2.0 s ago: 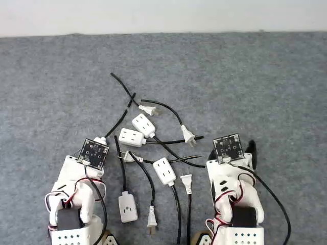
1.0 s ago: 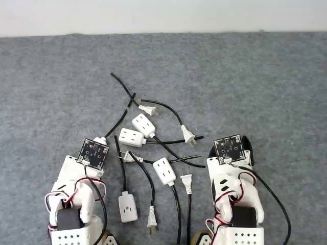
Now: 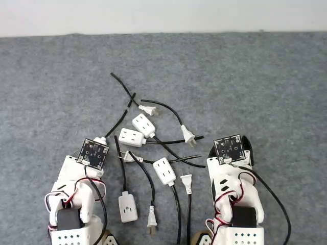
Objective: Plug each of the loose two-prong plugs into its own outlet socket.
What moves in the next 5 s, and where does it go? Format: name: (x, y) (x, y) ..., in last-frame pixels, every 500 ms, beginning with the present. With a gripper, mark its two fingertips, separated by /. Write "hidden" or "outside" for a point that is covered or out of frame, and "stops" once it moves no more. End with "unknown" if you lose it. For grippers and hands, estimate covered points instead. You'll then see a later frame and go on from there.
white outlet socket with black cord: (96, 148) (96, 148) (96, 148) (96, 148) (96, 148) (96, 148) (96, 148) (97, 149) (105, 155) stops
left gripper: (86, 148)/(97, 152) (86, 148)/(97, 152) (86, 148)/(97, 152) (86, 148)/(97, 152) (86, 148)/(97, 152) (86, 150)/(97, 154) (84, 148)/(95, 152) (80, 142)/(91, 145) (90, 142)/(100, 145) (84, 150)/(95, 153) (84, 153)/(95, 155)
right gripper: (218, 142)/(244, 136) (218, 142)/(244, 136) (218, 143)/(245, 136) (220, 143)/(247, 137) (220, 143)/(247, 137) (220, 143)/(247, 137) (220, 150)/(245, 145) (220, 159)/(242, 154) stops

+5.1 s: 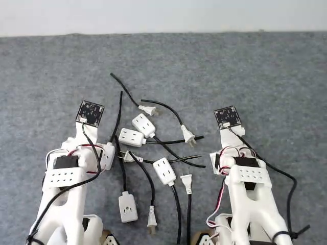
left gripper: (84, 153)/(95, 156) (84, 155)/(96, 158) (84, 155)/(96, 158) (86, 155)/(100, 159) (91, 154)/(114, 162) (95, 155)/(122, 163) (93, 153)/(111, 161) (91, 150)/(104, 156) (89, 145)/(102, 151) (87, 140)/(100, 146) (87, 139)/(100, 145)
right gripper: (219, 160)/(241, 156) (219, 160)/(241, 156) (218, 160)/(241, 156) (217, 160)/(240, 156) (217, 160)/(240, 156) (217, 160)/(239, 156) (217, 160)/(239, 156) (217, 160)/(239, 156) (216, 160)/(239, 156) (216, 160)/(239, 156) (204, 151)/(225, 144)

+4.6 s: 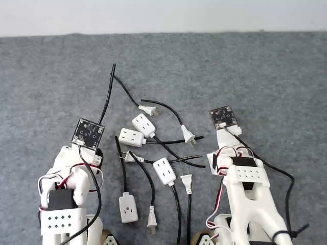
white two-prong plug with black cord: (188, 134) hidden hidden hidden hidden hidden hidden hidden (140, 92) (143, 95) (143, 95)
left gripper: (86, 139)/(100, 145) (87, 139)/(100, 145) (87, 140)/(100, 146) (87, 140)/(100, 146) (87, 140)/(100, 146) (87, 140)/(100, 146) (90, 142)/(109, 151) (93, 144)/(118, 155) (98, 143)/(128, 158) (105, 130)/(138, 149) (116, 121)/(150, 145)
right gripper: (216, 160)/(239, 156) (201, 149)/(221, 141) (186, 138)/(204, 126) (182, 135)/(196, 125) (180, 135)/(192, 127) (179, 135)/(187, 129) (166, 123)/(173, 117) (153, 111)/(159, 105) (142, 101)/(148, 95) (142, 101)/(149, 95) (139, 99)/(147, 91)

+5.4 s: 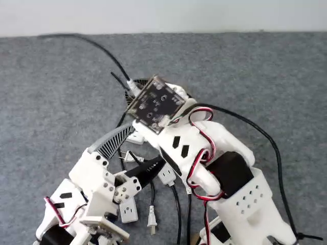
white two-prong plug with black cord: (135, 89) (120, 109) hidden hidden hidden (144, 174) hidden hidden hidden (144, 184) (139, 184)
white two-prong plug with black cord: (152, 218) (152, 218) (152, 218) (152, 218) (152, 218) (152, 218) (152, 218) (152, 218) (153, 218) (156, 218) (164, 216)
left gripper: (134, 124)/(169, 155) (129, 142)/(166, 173) (131, 137)/(166, 166) (132, 132)/(166, 159) (126, 125)/(158, 148) (86, 109)/(120, 119) (52, 117)/(87, 116) (50, 117)/(85, 115) (47, 117)/(83, 114) stops
right gripper: (129, 91)/(138, 81) (111, 109)/(120, 98) (120, 112)/(132, 99) (130, 114)/(144, 99) (139, 119)/(156, 103) (151, 132)/(168, 118) (146, 181)/(153, 162) (148, 183)/(156, 165) (151, 186)/(159, 168) (152, 186)/(160, 170) (151, 184)/(155, 175)

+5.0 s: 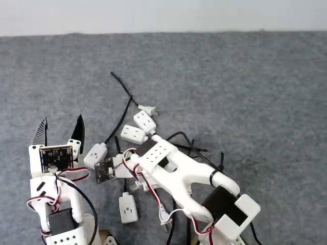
white two-prong plug with black cord: (139, 184) (136, 167) (131, 156) (132, 164) (133, 175) (131, 173) (127, 171) (124, 171) (122, 171) (122, 172) (124, 168)
white two-prong plug with black cord: (164, 216) (167, 214) (167, 214) (165, 216) (162, 218) (162, 218) (162, 218) (161, 218) (160, 217) (160, 217) (157, 214)
left gripper: (46, 117)/(81, 114) (46, 117)/(81, 114) (46, 117)/(81, 114) (46, 117)/(81, 114) (46, 117)/(81, 114) (46, 116)/(81, 113) (45, 117)/(79, 113) (43, 118)/(77, 113) (40, 118)/(75, 113) (34, 119)/(68, 112) (34, 118)/(68, 110)
right gripper: (151, 184)/(155, 175) (143, 168)/(148, 159) (137, 162)/(145, 145) (138, 169)/(145, 152) (138, 174)/(144, 158) (135, 172)/(140, 158) (131, 170)/(135, 159) (128, 169)/(132, 160) (125, 169)/(129, 160) (125, 169)/(128, 161) (123, 163)/(127, 154)

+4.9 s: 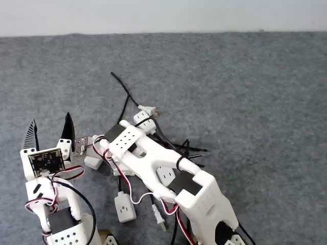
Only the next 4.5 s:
white two-prong plug with black cord: (122, 170) (131, 156) (131, 156) (131, 156) (131, 156) (131, 156) (131, 156) hidden hidden hidden
white two-prong plug with black cord: (159, 216) (150, 204) (157, 199) stops
left gripper: (34, 119)/(68, 112) (34, 113)/(68, 105) (25, 106)/(75, 100) (10, 116)/(66, 108) (3, 133)/(49, 118) (6, 126)/(55, 113) (36, 111)/(87, 112) (57, 106)/(106, 115) (56, 106)/(103, 114) (49, 107)/(94, 113)
right gripper: (123, 167)/(127, 158) (122, 149)/(126, 139) (121, 121)/(124, 112) (117, 115)/(120, 105) (114, 109)/(119, 98) (113, 109)/(120, 99) (113, 112)/(121, 101) (110, 114)/(118, 103) (109, 116)/(116, 105) (109, 117)/(116, 106)

